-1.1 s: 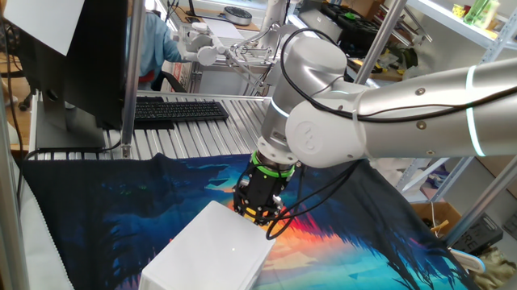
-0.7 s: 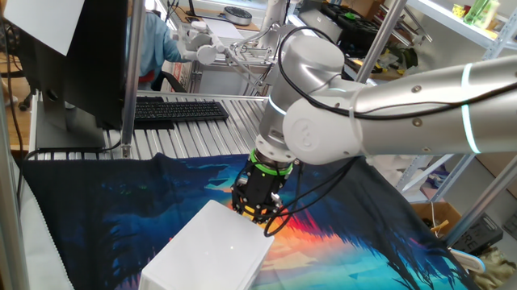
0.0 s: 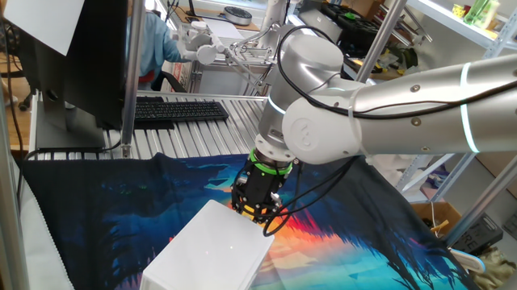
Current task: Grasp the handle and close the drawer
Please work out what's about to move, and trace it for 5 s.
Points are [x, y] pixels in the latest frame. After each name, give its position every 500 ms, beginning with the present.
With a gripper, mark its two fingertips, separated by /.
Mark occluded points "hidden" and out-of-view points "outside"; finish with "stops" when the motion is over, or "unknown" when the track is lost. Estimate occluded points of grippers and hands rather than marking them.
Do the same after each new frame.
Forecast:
gripper: [239, 221]/[248, 227] [237, 220]/[251, 228] [232, 217]/[256, 228] [229, 216]/[260, 227] [228, 211]/[258, 222] [236, 202]/[265, 212] [242, 198]/[271, 206] [252, 201]/[280, 206] [260, 209]/[289, 209] [269, 207]/[297, 206] [271, 209]/[299, 209]

